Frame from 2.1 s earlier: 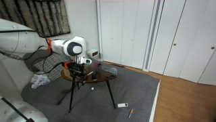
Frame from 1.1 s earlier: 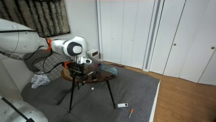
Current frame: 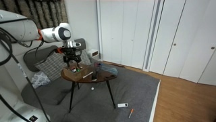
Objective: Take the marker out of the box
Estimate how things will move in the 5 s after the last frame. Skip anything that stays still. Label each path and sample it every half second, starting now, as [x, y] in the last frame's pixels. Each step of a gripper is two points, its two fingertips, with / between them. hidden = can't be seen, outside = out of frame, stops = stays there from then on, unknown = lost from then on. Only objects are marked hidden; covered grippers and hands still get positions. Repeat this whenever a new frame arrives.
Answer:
gripper: [79, 67]/[70, 67] [75, 63]/[69, 63] [75, 63]/[69, 63] [77, 63]/[71, 63] [78, 64]/[73, 64] [82, 65]/[78, 65] [83, 67]/[78, 66] [83, 67]/[79, 66] [84, 67]/[80, 66] [85, 68]/[82, 68] [86, 69]/[84, 69]

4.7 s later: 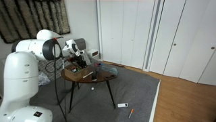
dark marker: [84, 69] [84, 69] [84, 69] [84, 69] [85, 69] [85, 68] [85, 64] [86, 62] [88, 65] [89, 71] [90, 73]
gripper: [86, 68]/[83, 68] [86, 70]/[84, 70] [86, 70]/[84, 70] [87, 70]/[85, 70] [87, 70]/[86, 70] [86, 69]/[86, 69] [86, 63]/[85, 63] [86, 60]/[86, 60] [89, 63]/[88, 63] [89, 71]/[89, 70] [89, 74]/[88, 74]

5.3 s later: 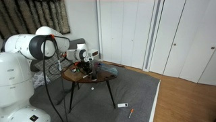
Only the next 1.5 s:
gripper: [90, 75]/[88, 75] [92, 74]/[87, 72] [90, 69]/[85, 67] [86, 66]/[79, 64]

